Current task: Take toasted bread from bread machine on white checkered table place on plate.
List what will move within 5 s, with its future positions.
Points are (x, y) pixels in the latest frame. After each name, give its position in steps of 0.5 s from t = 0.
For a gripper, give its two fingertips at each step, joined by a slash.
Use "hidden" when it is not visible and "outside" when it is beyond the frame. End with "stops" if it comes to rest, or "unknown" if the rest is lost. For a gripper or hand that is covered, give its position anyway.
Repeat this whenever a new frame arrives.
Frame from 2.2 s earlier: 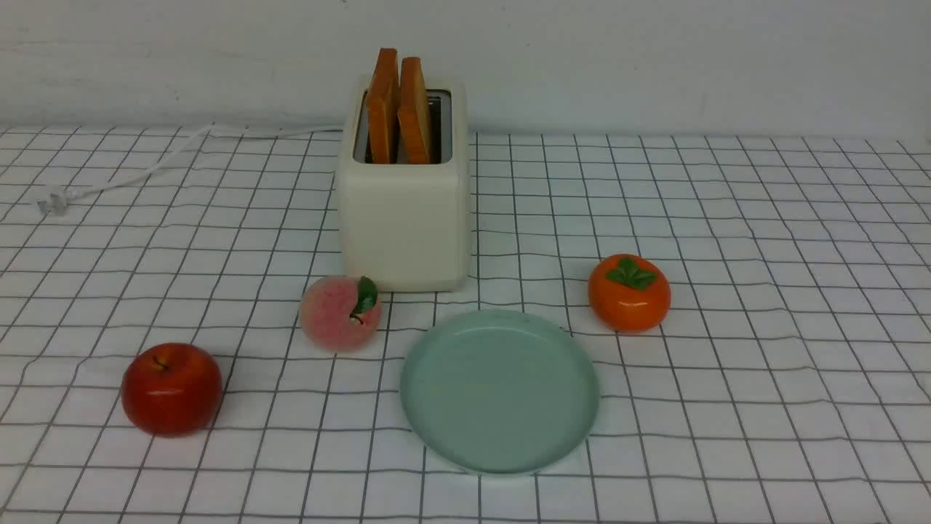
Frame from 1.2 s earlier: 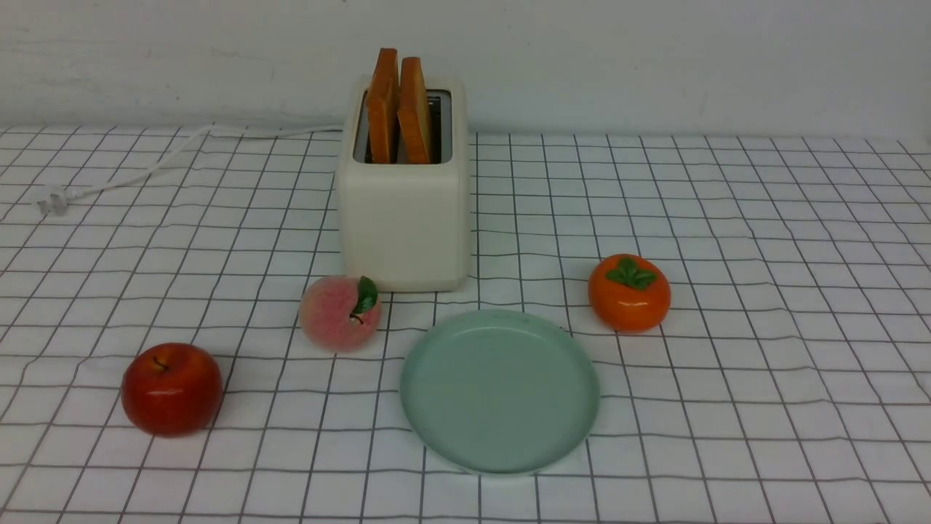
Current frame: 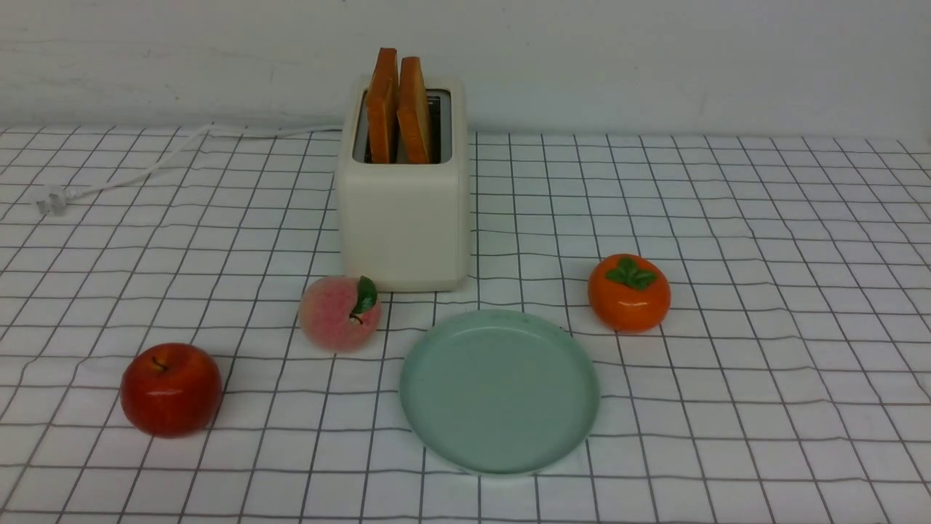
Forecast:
toast slice: (383, 114) (383, 114) (383, 114) (383, 114) (383, 114) (383, 113) (384, 110) (400, 77) (448, 67) (512, 296) (529, 380)
robot's left gripper: outside (18, 383)/(18, 383) (181, 207)/(181, 207) (318, 108)/(322, 109) (345, 131)/(387, 139) (359, 108)/(399, 115) (377, 93)/(393, 95) (362, 13)/(372, 14) outside (483, 266)/(490, 264) (485, 322)/(493, 320)

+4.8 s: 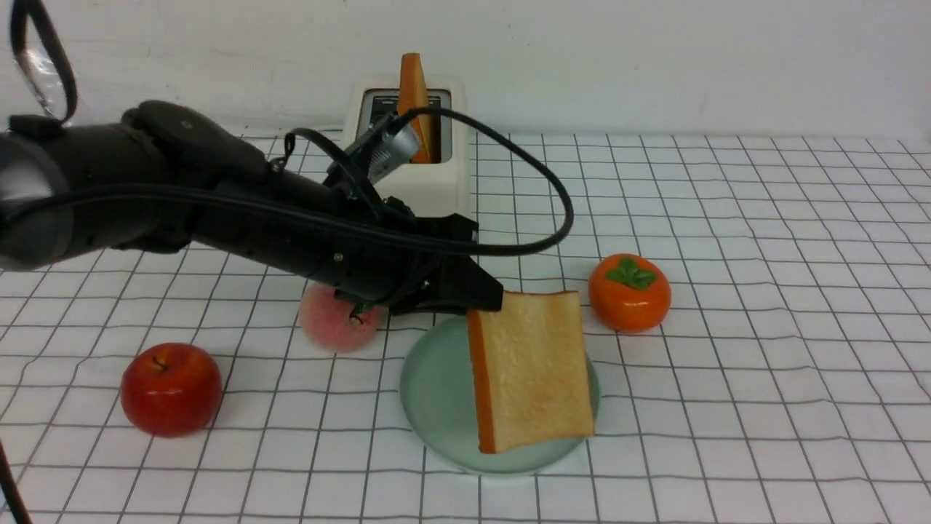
toast slice: (531, 370) (527, 394) (514, 397) stops
toast slice: (415, 114) (415, 114) (415, 114) (415, 114) (415, 114) (415, 114) (415, 114) (420, 111) (536, 25) (581, 269) (486, 360)
robot's left gripper: (490, 299)/(497, 297) (471, 335)/(491, 330) (439, 275)/(494, 274) (318, 101)/(318, 101) (47, 171)/(47, 171) (30, 202)/(30, 202) (36, 212)/(36, 212) (39, 216)/(39, 216) (47, 233)/(47, 233) (62, 269)/(62, 269) (74, 302)/(74, 302)
robot's right gripper: outside outside outside outside (628, 244)/(629, 244) (395, 114)/(421, 103) (382, 103)/(434, 85) (412, 92)/(425, 87) outside (675, 211)/(690, 206) (495, 306)/(504, 307)

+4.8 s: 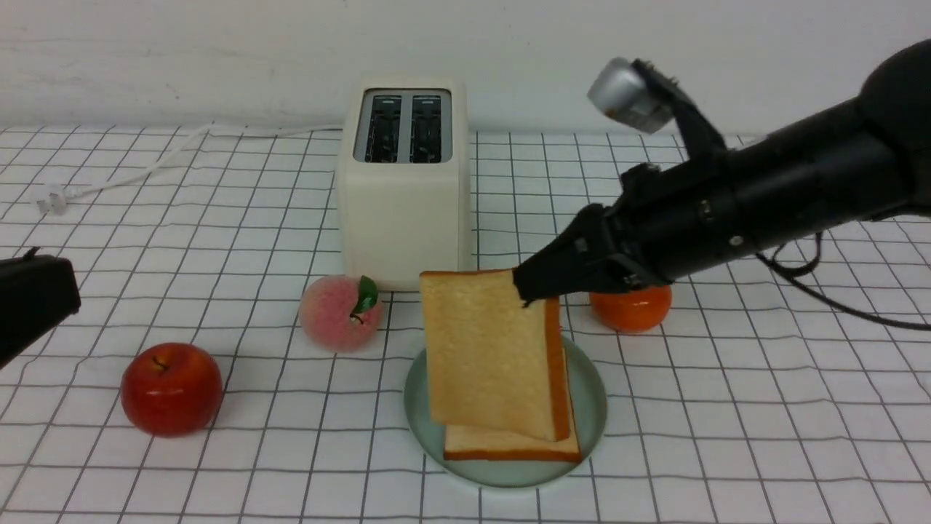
toast slice: (495, 354) (474, 368) (496, 386) stops
robot's left gripper: (65, 275)/(65, 275) (75, 306)/(75, 306) (75, 306)/(75, 306) (9, 267)/(9, 267) outside outside outside outside outside (36, 514)/(36, 514) outside
robot's right gripper: (525, 281)/(534, 280) (500, 309)/(510, 310) (584, 311)/(621, 307) (833, 295)/(840, 292) outside outside outside outside stops

